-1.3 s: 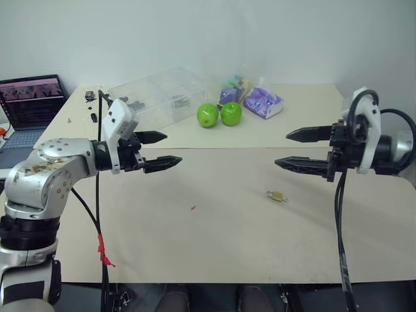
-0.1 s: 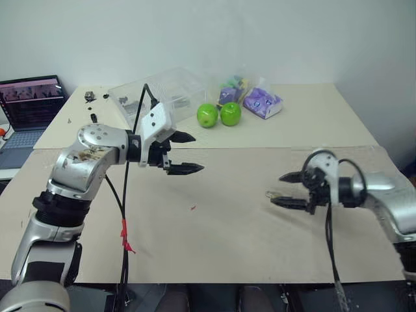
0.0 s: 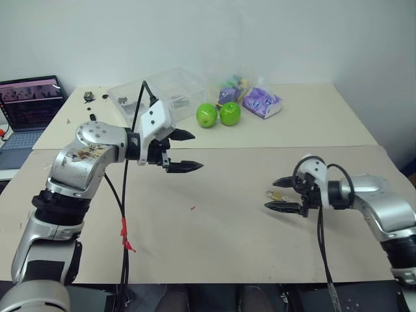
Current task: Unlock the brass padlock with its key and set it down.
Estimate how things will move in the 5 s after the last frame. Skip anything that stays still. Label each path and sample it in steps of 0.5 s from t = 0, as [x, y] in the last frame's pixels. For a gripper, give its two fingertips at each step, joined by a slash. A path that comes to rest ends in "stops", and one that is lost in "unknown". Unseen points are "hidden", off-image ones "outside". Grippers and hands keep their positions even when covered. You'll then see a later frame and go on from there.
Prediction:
brass padlock: [275, 196] [273, 195] [271, 195] [265, 192] [218, 202] [182, 208] [188, 205] [190, 204] stops
small silver key: [284, 200] [283, 199] [281, 199] [276, 195] [228, 203] [192, 207] [197, 204] [199, 203] stops
left gripper: [196, 137]/[204, 165] [190, 139]/[199, 167] [184, 141]/[194, 168] [177, 143]/[188, 170] [146, 138]/[164, 162] [120, 132]/[143, 153] [127, 131]/[149, 153] [151, 150]/[166, 173] [179, 177]/[187, 201] [191, 187]/[195, 213] [195, 193]/[197, 218]
right gripper: [272, 184]/[264, 205] [271, 186]/[265, 203] [270, 189]/[266, 201] [264, 189]/[262, 196] [217, 198]/[215, 207] [181, 202]/[181, 213] [194, 191]/[193, 211] [219, 179]/[218, 204] [249, 167]/[246, 194] [257, 167]/[251, 193] [261, 166]/[253, 191]

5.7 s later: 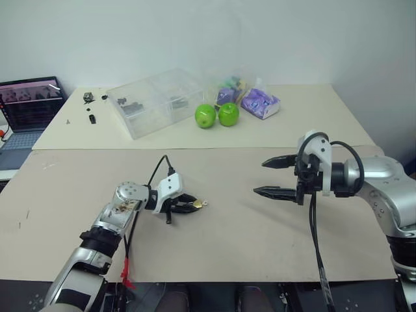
brass padlock: [194, 204] [201, 201] [207, 199] [209, 196] [214, 188] [214, 186] [216, 186] [218, 186] [220, 184] [221, 183] [221, 180]
small silver key: [204, 203] [210, 201] [217, 199] [220, 197] [226, 189] [227, 188] [228, 187] [230, 187] [233, 185] [233, 184] [234, 181]
left gripper: [198, 200]/[199, 209] [204, 197]/[205, 207] [210, 195]/[212, 205] [213, 193]/[214, 203] [218, 185]/[219, 195] [218, 183]/[220, 193] [220, 183]/[221, 193] [222, 182]/[223, 193] [225, 180]/[225, 191] [226, 179]/[226, 190] [226, 176]/[226, 188]
right gripper: [261, 165]/[253, 190] [253, 163]/[248, 192] [242, 169]/[243, 200] [237, 174]/[238, 204] [229, 168]/[229, 198] [234, 174]/[234, 188] [235, 174]/[234, 186] [235, 176]/[233, 188] [234, 176]/[232, 188] [232, 174]/[231, 185] [233, 179]/[232, 183]

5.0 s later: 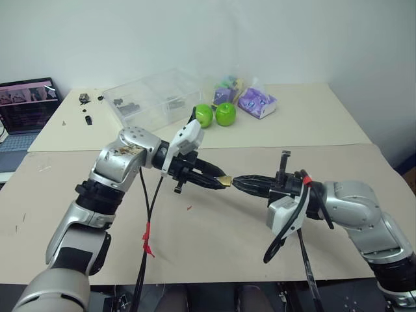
brass padlock: [221, 180] [231, 171] [231, 168] [225, 171] [222, 177] stops
small silver key: [234, 181] [245, 174] [244, 170] [238, 172] [235, 178] stops
left gripper: [226, 176]/[226, 188] [237, 167]/[236, 179] [237, 163]/[237, 175] [229, 167]/[231, 178] [226, 174]/[228, 185] [226, 175]/[228, 186] [226, 176]/[228, 187] [226, 175]/[227, 186] [226, 175]/[227, 186] [227, 174]/[227, 188] [228, 171]/[228, 194]
right gripper: [233, 179]/[232, 183] [242, 171]/[242, 175] [241, 169]/[239, 179] [243, 165]/[241, 185] [241, 159]/[239, 182] [236, 165]/[235, 187] [231, 169]/[230, 188] [228, 172]/[228, 187] [224, 176]/[226, 186] stops

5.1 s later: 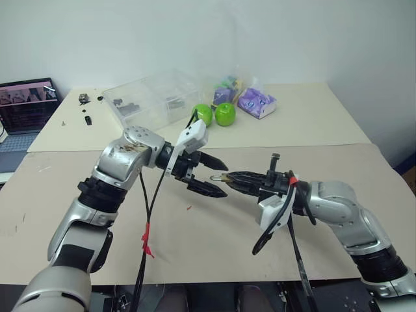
brass padlock: [222, 178] [235, 177] [235, 175] [229, 178] [230, 176] [231, 174] [235, 174] [237, 174] [235, 174] [239, 169] [240, 170]
small silver key: [235, 179] [248, 178] [248, 176] [242, 178] [243, 177] [244, 174] [248, 174] [250, 174] [249, 173] [252, 169] [255, 169]
left gripper: [229, 170]/[228, 196] [219, 143]/[220, 166] [217, 162]/[218, 164] [229, 163]/[230, 165] [232, 169]/[233, 172] [233, 170]/[234, 172] [232, 169]/[233, 172] [231, 169]/[232, 172] [231, 169]/[232, 171] [229, 168]/[229, 171] [220, 166]/[222, 172]
right gripper: [226, 174]/[226, 183] [238, 174]/[238, 182] [238, 172]/[238, 181] [233, 174]/[233, 182] [234, 172]/[233, 181] [235, 170]/[234, 178] [239, 170]/[238, 178] [241, 170]/[240, 178] [239, 169]/[238, 178] [243, 164]/[241, 173] [245, 165]/[243, 173]

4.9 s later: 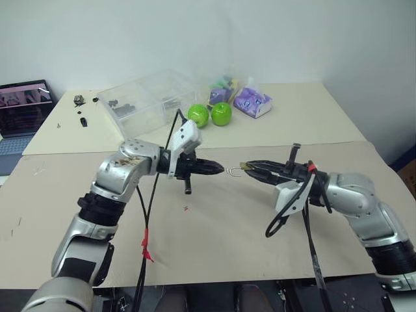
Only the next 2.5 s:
brass padlock: [241, 168] [237, 179] [227, 190] [218, 192] [224, 198] [223, 198]
small silver key: [255, 166] [251, 177] [239, 189] [229, 190] [235, 197] [233, 198]
left gripper: [224, 168]/[224, 170] [207, 158]/[212, 177] [202, 158]/[205, 187] [204, 157]/[207, 187] [203, 169]/[203, 198] [202, 173]/[203, 203]
right gripper: [246, 162]/[244, 171] [241, 174]/[240, 182] [229, 185]/[229, 192] [218, 188]/[219, 194] [224, 183]/[227, 203] [258, 202]/[259, 231]

